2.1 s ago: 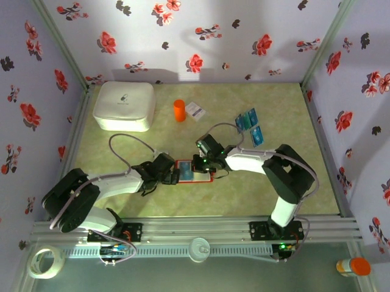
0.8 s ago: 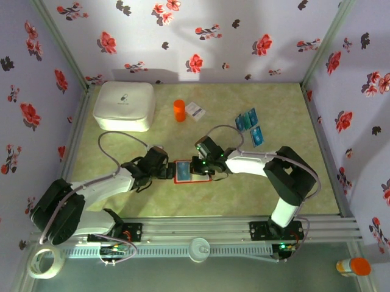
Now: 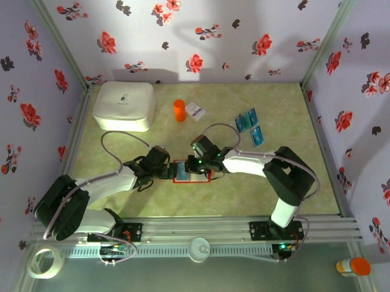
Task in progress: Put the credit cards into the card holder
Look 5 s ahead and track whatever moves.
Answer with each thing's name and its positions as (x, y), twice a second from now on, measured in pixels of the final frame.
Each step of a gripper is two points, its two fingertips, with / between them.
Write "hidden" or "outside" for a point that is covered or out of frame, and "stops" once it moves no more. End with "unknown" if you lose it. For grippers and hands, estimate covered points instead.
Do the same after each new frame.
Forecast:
robot's left gripper: (152, 167)/(172, 168) (153, 165)/(174, 166) (163, 165)/(183, 167) (165, 167)/(186, 170) (167, 165)/(188, 168) (170, 166)/(190, 169) (172, 165)/(192, 169) (172, 165)/(192, 169) (171, 166)/(192, 169) stops
robot's right gripper: (186, 169)/(188, 169) (199, 164)/(201, 164) (206, 164)/(207, 164) (209, 167)/(210, 167) (209, 164)/(210, 165) (204, 166)/(205, 166) (201, 165)/(202, 165) (202, 163)/(203, 163) (197, 164)/(197, 164) stops

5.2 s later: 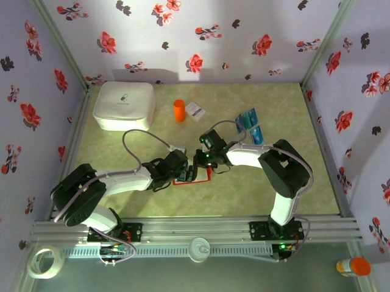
robot's left gripper: (173, 166)/(193, 170) (177, 169)/(195, 173) (179, 169)/(193, 172) (179, 169)/(193, 172) (177, 169)/(195, 173) (170, 166)/(190, 170) (150, 164)/(171, 164) (150, 169)/(171, 169) (155, 173)/(176, 176) stops
robot's right gripper: (195, 164)/(195, 164) (193, 165)/(193, 165) (192, 163)/(196, 163) (193, 160)/(201, 162) (191, 161)/(199, 164) (190, 161)/(198, 163) (176, 165)/(184, 167) (175, 165)/(183, 168) (175, 164)/(182, 168) (178, 162)/(186, 166) (222, 114)/(229, 115)

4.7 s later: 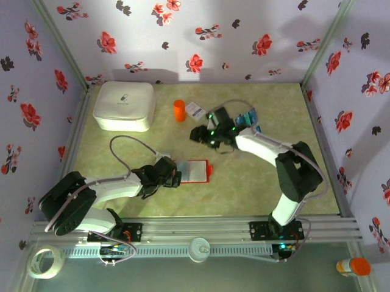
blue credit card: (240, 123) (240, 123) (240, 123) (240, 123) (241, 123) (230, 127) (217, 131) (202, 139) (189, 159) (188, 162) (188, 162)
robot's right gripper: (192, 138)/(200, 142) (231, 118)/(237, 118) (241, 121)/(246, 120) (240, 121)/(243, 121) (239, 122)/(242, 122) (239, 121)/(240, 121) (233, 111)/(234, 111) (202, 143)/(202, 143) (190, 155)/(190, 155) (190, 160)/(191, 160) (190, 160)/(190, 160)

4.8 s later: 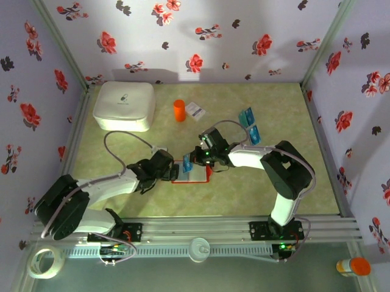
robot's right gripper: (190, 160)/(190, 160) (190, 161)/(190, 161) (195, 161)/(196, 161) (196, 160)/(196, 160) (196, 161)/(196, 162) (195, 161)/(195, 161) (195, 162)/(195, 162) (195, 162)/(195, 162) (194, 162)/(194, 162) (194, 162)/(194, 162) (197, 165)/(197, 165)

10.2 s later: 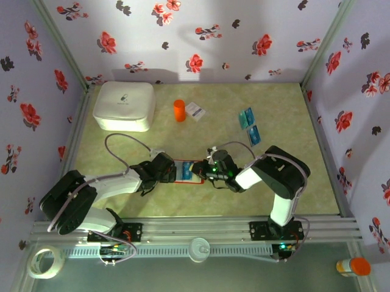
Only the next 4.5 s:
blue credit card: (188, 170) (187, 170) (186, 171) (183, 171) (179, 171) (177, 172) (176, 172) stops
robot's left gripper: (150, 170)/(171, 171) (150, 170)/(171, 171) (150, 170)/(171, 170) (150, 170)/(171, 170) (147, 171)/(168, 172) (146, 172)/(168, 172) (147, 172)/(168, 171) (146, 167)/(167, 166) (145, 163)/(166, 161) (145, 164)/(167, 162)
robot's right gripper: (191, 169)/(191, 169) (188, 169)/(189, 170) (189, 167)/(192, 168) (188, 170)/(189, 170) (181, 171)/(182, 171) (183, 169)/(183, 169) (182, 173)/(182, 173) (179, 173)/(181, 173) (187, 162)/(192, 163) (187, 173)/(187, 173)

